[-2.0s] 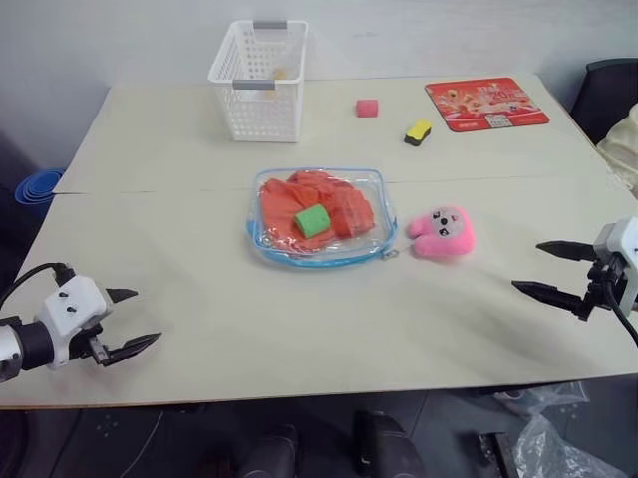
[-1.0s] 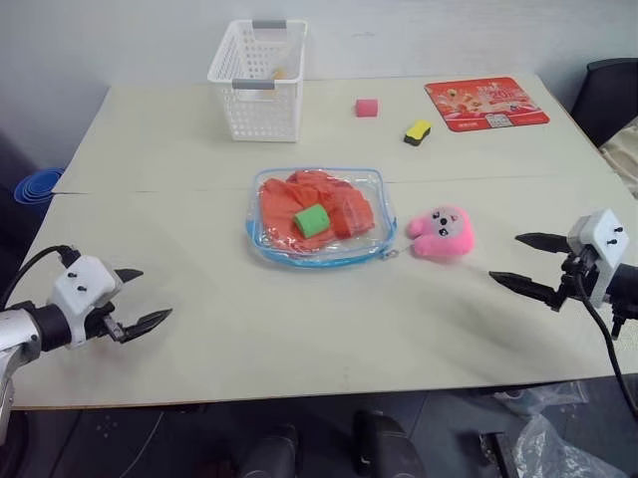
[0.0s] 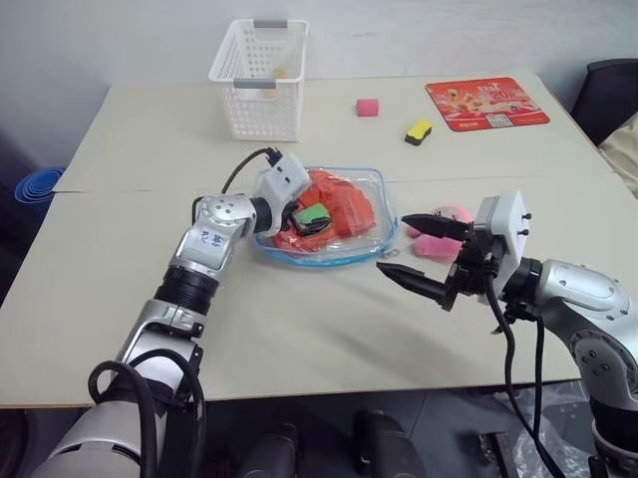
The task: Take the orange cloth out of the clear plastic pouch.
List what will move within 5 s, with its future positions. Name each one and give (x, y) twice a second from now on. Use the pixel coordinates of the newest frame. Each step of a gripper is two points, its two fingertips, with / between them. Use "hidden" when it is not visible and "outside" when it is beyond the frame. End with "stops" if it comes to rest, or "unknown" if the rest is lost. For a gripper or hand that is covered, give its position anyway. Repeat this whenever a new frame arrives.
green foam cylinder: (313, 219) (310, 212) (110, 224) (101, 260) hidden (97, 262) (97, 262) (103, 259) (103, 259) (103, 259) hidden
clear plastic pouch with blue trim: (322, 216) (322, 216) (322, 216) (322, 216) (324, 216) (324, 216) (326, 212) (329, 258) (331, 259) (331, 259) (325, 259)
orange cloth: (315, 209) (315, 209) (315, 209) (315, 209) (315, 209) (315, 209) (319, 206) (318, 249) stops
pink plush toy: (443, 233) (443, 233) (443, 233) (443, 233) (443, 233) (443, 233) (443, 233) (434, 245) stops
left gripper: (315, 197)/(332, 220) (309, 199)/(323, 216) (103, 223)/(125, 225) (86, 259)/(119, 260) (227, 220)/(247, 266) (282, 222)/(276, 266) (280, 239)/(280, 244) (274, 291)/(274, 296) (283, 297)/(282, 305) (263, 276)/(264, 327) (282, 260)/(284, 310)
right gripper: (401, 218)/(376, 263) (409, 211)/(381, 255) (378, 226)/(358, 275) (374, 223)/(355, 271) (397, 227)/(376, 272) (401, 229)/(379, 276) (403, 238)/(381, 285) (427, 276)/(414, 327) (436, 274)/(422, 326) (482, 241)/(448, 260) (454, 239)/(434, 243)

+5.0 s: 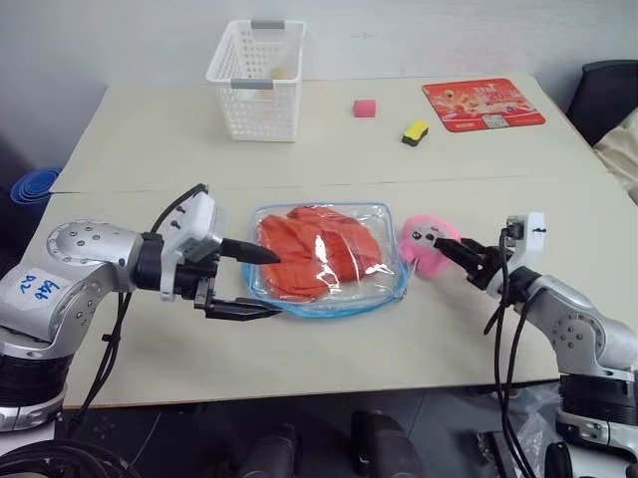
clear plastic pouch with blue trim: (325, 259) (322, 259) (325, 259) (328, 259) (332, 258) (329, 256) (326, 255) (341, 256) (347, 259) stops
orange cloth: (315, 252) (313, 252) (316, 252) (318, 251) (322, 250) (320, 248) (318, 246) (331, 248) (336, 251) stops
pink plush toy: (430, 245) (437, 230) (417, 263) (397, 296) (384, 323) (379, 320) (372, 319) (263, 317) (185, 308) (201, 291) (203, 265)
left gripper: (282, 260)/(284, 310) (290, 255)/(291, 306) (324, 269)/(321, 317) (357, 283)/(351, 329) (382, 296)/(373, 337) (367, 306)/(365, 328) (352, 314)/(355, 320) (246, 314)/(249, 323) (172, 308)/(176, 317) (189, 273)/(200, 294) (191, 214)/(207, 252)
right gripper: (454, 239)/(434, 243) (456, 226)/(451, 232) (441, 238)/(434, 261) (426, 250)/(417, 290) (441, 251)/(427, 301) (418, 261)/(414, 287) (400, 271)/(403, 276) (414, 281)/(417, 285) (422, 284)/(425, 292) (429, 273)/(428, 301) (453, 262)/(442, 317)

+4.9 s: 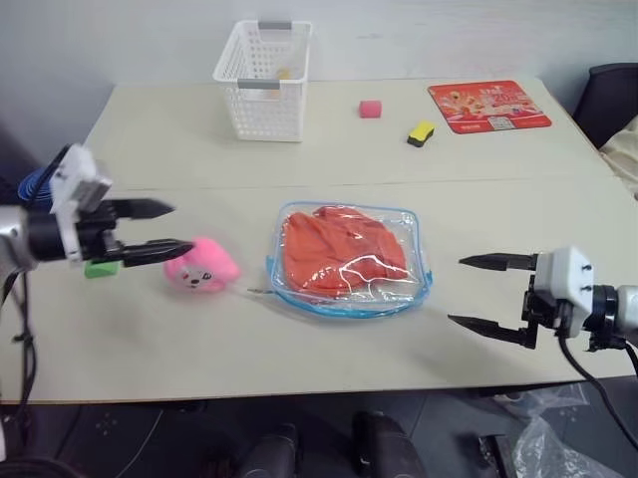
clear plastic pouch with blue trim: (349, 259) (352, 259) (355, 259) (362, 258) (364, 254) (362, 249) (360, 247) (359, 248) (359, 235) (322, 207) (355, 263)
orange cloth: (339, 251) (342, 251) (345, 251) (351, 248) (352, 247) (349, 244) (352, 244) (363, 250) (371, 265) (480, 307) (507, 256)
pink plush toy: (200, 266) (212, 261) (223, 258) (231, 253) (237, 259) (241, 264) (247, 268) (255, 272) (260, 275) (262, 277) (257, 287)
left gripper: (175, 208)/(195, 245) (254, 239)/(255, 278) (314, 272)/(305, 303) (318, 286)/(319, 292) (326, 269)/(327, 275) (330, 262)/(331, 267) (336, 257)/(337, 262) (340, 249)/(341, 254) (334, 248)/(335, 253) (306, 234)/(307, 239) (310, 295)/(310, 301)
right gripper: (458, 261)/(447, 316) (434, 268)/(424, 324) (416, 274)/(406, 332) (417, 277)/(406, 333) (388, 283)/(386, 302) (371, 274)/(371, 286) (364, 264)/(364, 280) (366, 271)/(368, 281) (377, 277)/(380, 282) (492, 325)/(495, 329) (509, 278)/(509, 283)

